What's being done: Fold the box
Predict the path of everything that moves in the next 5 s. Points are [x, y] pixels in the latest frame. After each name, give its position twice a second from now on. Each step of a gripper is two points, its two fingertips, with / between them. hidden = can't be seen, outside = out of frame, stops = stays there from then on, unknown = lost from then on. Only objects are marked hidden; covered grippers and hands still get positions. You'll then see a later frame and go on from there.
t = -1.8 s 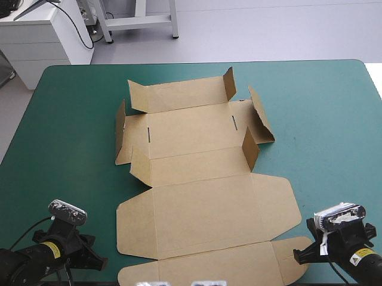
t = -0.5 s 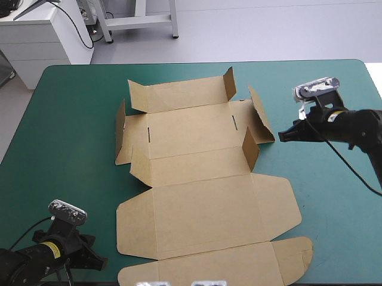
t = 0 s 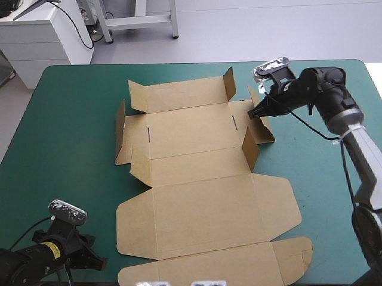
brown cardboard box: [206, 184] [206, 184] [206, 184] [206, 184] [204, 184] [208, 182] [204, 174] [196, 178] [190, 187] [193, 188] [197, 189]
right gripper: [260, 113]/[275, 106] [250, 117]/[268, 110] [248, 121]/[267, 115] [256, 121]/[265, 117] [261, 119]/[265, 116] [254, 100]/[258, 98] [235, 82]/[238, 79] [209, 86]/[211, 83] [184, 97]/[185, 93] [178, 102]/[179, 92] [172, 107]/[173, 91]

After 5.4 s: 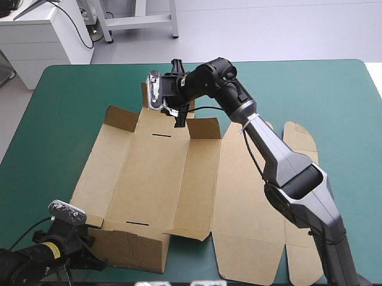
left gripper: [91, 237]/[94, 239] [91, 237]/[94, 239] [91, 237]/[94, 239] [91, 237]/[94, 239] [88, 230]/[91, 231] [84, 202]/[88, 204] [81, 173]/[87, 176] [61, 161]/[77, 164] [46, 156]/[71, 161] [56, 168]/[79, 169] [82, 184]/[95, 178]
right gripper: [167, 111]/[167, 90] [199, 90]/[207, 72] [230, 69]/[246, 53] [261, 47]/[286, 35] [284, 106]/[307, 92] [305, 166]/[328, 153] [317, 196]/[340, 185] [317, 204]/[340, 193] [318, 209]/[340, 199] stops

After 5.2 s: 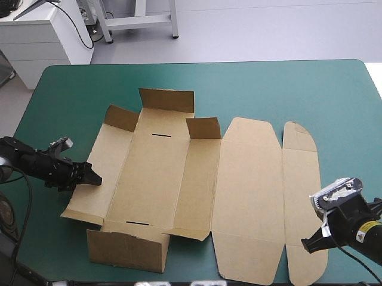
brown cardboard box: [201, 191] [202, 190] [211, 185] [218, 178] [229, 180] [229, 194] [209, 199] [208, 198] [207, 198] stops
left gripper: [90, 188]/[100, 181] [104, 185]/[107, 183] [115, 167]/[118, 165] [131, 136]/[134, 137] [157, 118]/[159, 121] [183, 121]/[183, 125] [180, 124]/[180, 128] [177, 126]/[178, 130] [175, 127]/[175, 131] stops
right gripper: [318, 213]/[340, 202] [318, 213]/[340, 203] [318, 213]/[340, 203] [318, 213]/[340, 203] [317, 213]/[340, 202] [317, 211]/[340, 201] [313, 197]/[335, 190] [303, 162]/[318, 157] [292, 126]/[300, 124] [284, 113]/[288, 112] [276, 120]/[280, 119]

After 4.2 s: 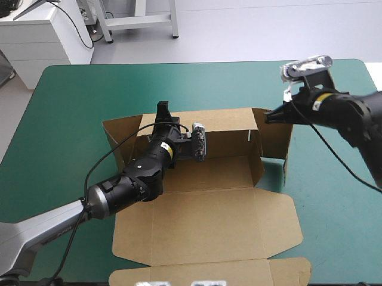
left gripper: [174, 128]/[174, 132] [173, 128]/[173, 133] [172, 129]/[172, 133] [171, 129]/[171, 133] [170, 129]/[171, 133] [169, 129]/[169, 133] [168, 129]/[169, 133] [168, 129]/[169, 133] [172, 127]/[174, 140] [177, 125]/[181, 150] [189, 131]/[196, 167]
right gripper: [288, 110]/[292, 108] [280, 116]/[284, 116] [272, 123]/[276, 123] [268, 135]/[271, 133] [259, 151]/[261, 148] [250, 161]/[252, 159] [240, 163]/[241, 161] [234, 161]/[235, 159] [235, 156]/[237, 153] [239, 150]/[242, 147] [241, 147]/[244, 144]

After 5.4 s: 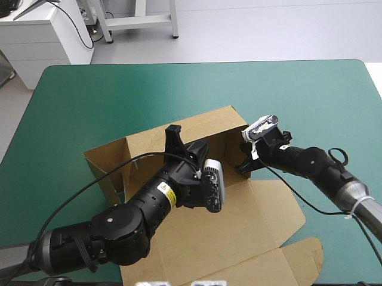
brown cardboard box: [205, 203] [206, 202] [211, 201] [217, 200] [223, 200] [227, 200] [227, 200] [227, 200] [230, 201] [243, 200] [248, 183]
left gripper: [204, 141]/[212, 185] [127, 103]/[149, 126] [45, 95]/[75, 104] [43, 100]/[73, 109] [42, 105]/[71, 113] [41, 107]/[71, 116] [42, 106]/[72, 115] [42, 105]/[72, 114] [42, 105]/[72, 114] [42, 109]/[66, 115] [60, 132]/[67, 133]
right gripper: [241, 147]/[244, 144] [242, 147]/[246, 144] [248, 146]/[252, 144] [255, 143]/[261, 141] [261, 141]/[270, 138] [264, 140]/[278, 137] [262, 141]/[284, 138] [265, 144]/[284, 141] [269, 143]/[278, 141] [274, 136]/[279, 135] [292, 121]/[296, 120]

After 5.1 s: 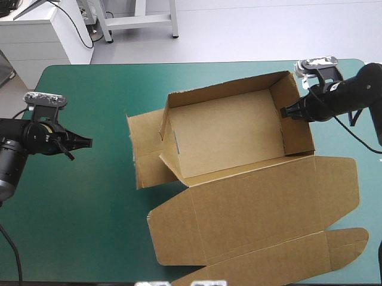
brown cardboard box: [248, 180] [241, 178] [244, 175] [238, 168] [229, 163] [222, 159] [220, 159] [221, 162] [222, 165] [223, 175] [224, 186]
left gripper: [64, 136]/[68, 137] [99, 150]/[102, 151] [142, 140]/[144, 143] [157, 129]/[158, 132] [160, 125]/[160, 128] [160, 120]/[160, 124] [159, 117]/[160, 120] [158, 114]/[161, 117] [157, 112]/[161, 113] [158, 118]/[163, 120] [160, 127]/[164, 129]
right gripper: [295, 118]/[299, 117] [296, 116]/[300, 114] [296, 114]/[300, 113] [289, 109]/[293, 108] [281, 105]/[285, 104] [275, 102]/[280, 101] [272, 101]/[276, 101] [271, 103]/[276, 102] [271, 104]/[275, 103] [269, 113]/[273, 112] [267, 122]/[272, 122]

